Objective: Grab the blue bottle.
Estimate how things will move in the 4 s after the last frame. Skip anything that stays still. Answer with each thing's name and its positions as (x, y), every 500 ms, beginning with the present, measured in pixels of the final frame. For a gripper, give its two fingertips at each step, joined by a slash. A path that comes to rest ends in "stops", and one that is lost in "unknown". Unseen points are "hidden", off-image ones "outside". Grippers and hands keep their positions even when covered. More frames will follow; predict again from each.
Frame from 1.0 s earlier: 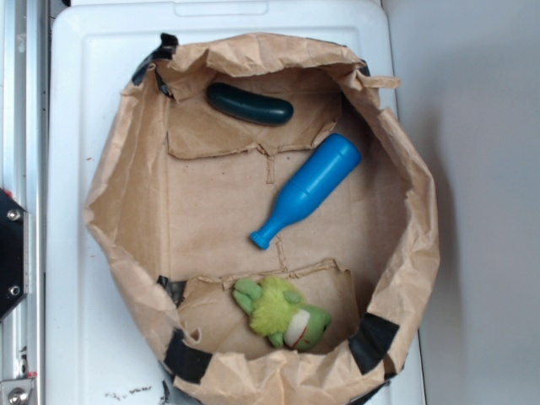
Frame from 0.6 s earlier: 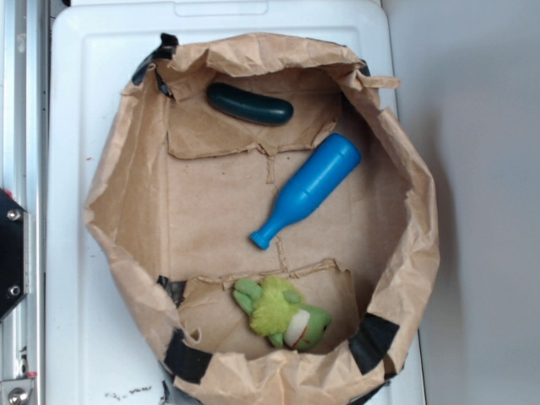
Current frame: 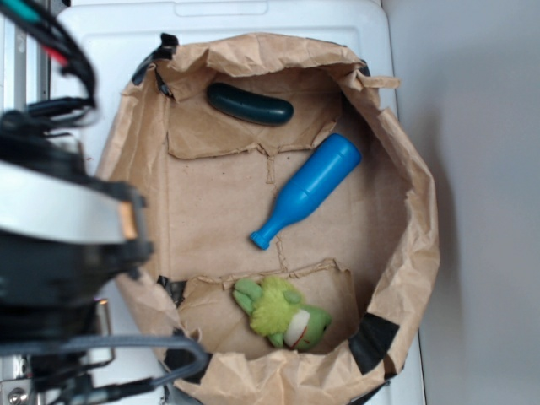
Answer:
black robot gripper: (72, 337)/(63, 186) (149, 316)/(133, 170) (184, 314)/(150, 171) (201, 309)/(179, 166) (218, 304)/(207, 160) (308, 306)/(302, 170) (364, 295)/(359, 177) (325, 272)/(306, 157) (299, 274)/(294, 160)

